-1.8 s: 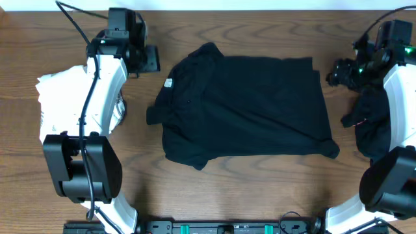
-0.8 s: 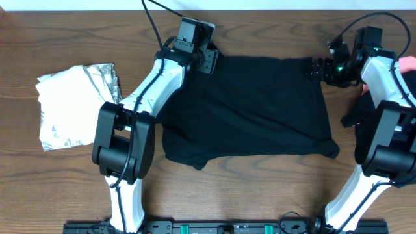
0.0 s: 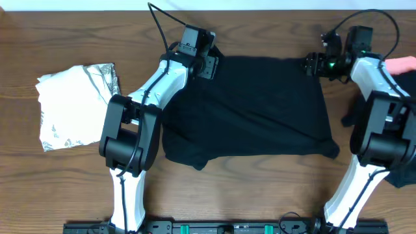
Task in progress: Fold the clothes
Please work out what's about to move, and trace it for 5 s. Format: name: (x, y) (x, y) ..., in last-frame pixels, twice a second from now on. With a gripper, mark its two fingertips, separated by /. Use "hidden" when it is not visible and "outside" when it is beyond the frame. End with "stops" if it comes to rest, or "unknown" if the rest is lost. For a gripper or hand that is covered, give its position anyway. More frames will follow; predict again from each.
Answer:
black polo shirt: (244, 107) (244, 107) (245, 109) (250, 118) (250, 117) (250, 116) (250, 116) (250, 117) (250, 118) (250, 118) (248, 115)
robot's left gripper: (198, 61)/(214, 66) (205, 63)/(208, 64) (200, 72)/(201, 72) (175, 93)/(176, 93) (172, 59)/(189, 55) (205, 44)/(205, 45) (209, 69)/(209, 69) (210, 74)/(211, 74) (211, 72)/(212, 72) (214, 66)/(215, 66) (192, 41)/(192, 41)
robot's right gripper: (299, 64)/(314, 67) (296, 68)/(296, 68) (310, 74)/(310, 74) (326, 88)/(326, 88) (326, 90)/(326, 90) (332, 74)/(332, 74) (329, 68)/(329, 68) (332, 83)/(332, 83) (333, 86)/(340, 87) (331, 94)/(337, 95) (322, 95)/(327, 96)

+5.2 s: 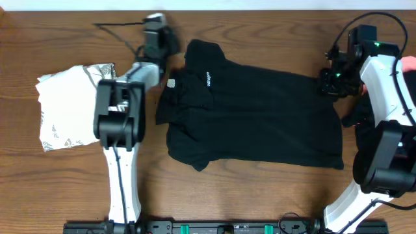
robot's left gripper: (167, 35)/(167, 35) (176, 49)/(177, 49) (181, 51)/(182, 51) (181, 52)/(182, 51) (181, 54)/(182, 54) (181, 55)/(182, 55) (181, 56)/(182, 56) (181, 56)/(182, 56) (179, 69)/(181, 69) (175, 111)/(179, 110) (187, 140)/(191, 140)
robot's right gripper: (317, 92)/(323, 93) (320, 75)/(322, 75) (316, 88)/(321, 89) (318, 89)/(325, 90) (320, 88)/(330, 90) (326, 92)/(334, 94) (326, 91)/(326, 91) (324, 45)/(329, 46) (321, 75)/(331, 80) (330, 108)/(343, 113) (311, 124)/(323, 128)

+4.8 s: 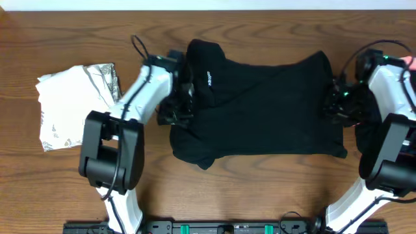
black polo shirt: (250, 107) (251, 107) (248, 119) (244, 131) stops
robot's left gripper: (187, 127)/(191, 127) (186, 148)/(190, 148) (178, 178)/(184, 177) (177, 178)/(183, 177) (180, 110)/(187, 110) (188, 74)/(196, 75) (189, 87)/(196, 88) (189, 87)/(196, 88) (189, 88)/(196, 89) (188, 88)/(196, 89) (195, 80)/(202, 80)
robot's right gripper: (318, 118)/(330, 122) (306, 132)/(317, 135) (300, 155)/(310, 160) (298, 161)/(306, 165) (324, 95)/(332, 98) (328, 76)/(340, 80) (324, 91)/(334, 96) (322, 84)/(331, 89) (322, 90)/(324, 91) (317, 97)/(319, 98) (316, 92)/(318, 93)

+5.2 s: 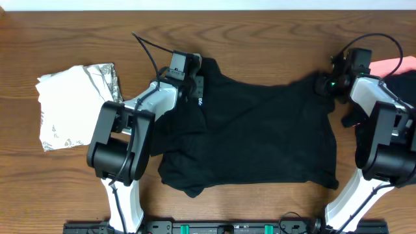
robot's left gripper: (195, 85)/(202, 85) (198, 76)/(205, 76) (198, 77)/(204, 77) stops
robot's right gripper: (317, 87)/(318, 87) (321, 64)/(322, 64) (321, 76)/(323, 76) (324, 85)/(324, 85) (321, 79)/(321, 79) (336, 74)/(337, 76) (323, 71)/(333, 77) (321, 68)/(330, 73) (327, 69)/(338, 74) (312, 68)/(323, 73) (309, 69)/(311, 70)

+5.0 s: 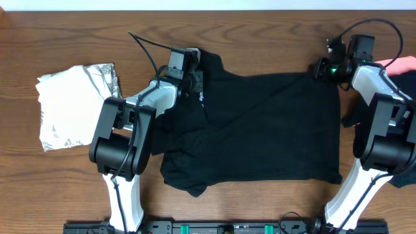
black polo shirt: (248, 124) (248, 123) (249, 123) (250, 122) (250, 122) (250, 120) (252, 115) (252, 114) (252, 114) (252, 113) (252, 111)
robot's left gripper: (196, 78)/(202, 79) (196, 78)/(202, 79) (196, 79)/(202, 79) (196, 79)/(202, 79) (195, 79)/(202, 79) (195, 79)/(202, 79) (196, 69)/(203, 70) (196, 66)/(200, 67) (187, 74)/(191, 74) (188, 76)/(192, 77) (184, 53)/(187, 53)
robot's right gripper: (310, 70)/(310, 70) (341, 90)/(341, 90) (340, 85)/(347, 89) (336, 71)/(336, 71) (322, 76)/(322, 76) (318, 67)/(320, 67) (309, 54)/(316, 56) stops

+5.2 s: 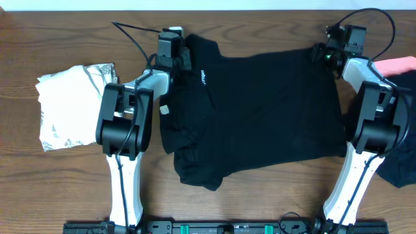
robot's left gripper: (180, 51)/(183, 51) (176, 45)/(179, 45) (169, 57)/(176, 57) (163, 59)/(174, 58) (182, 69)/(192, 69) (193, 65)/(202, 65) (195, 54)/(199, 54) (195, 65)/(200, 65) (204, 60)/(208, 61) (203, 63)/(207, 64) (209, 46)/(213, 47)
robot's right gripper: (308, 51)/(315, 53) (298, 42)/(319, 46) (310, 51)/(331, 61) (323, 76)/(351, 87) (323, 86)/(346, 96) (322, 86)/(346, 96) (324, 87)/(345, 95) (315, 87)/(336, 94) stops

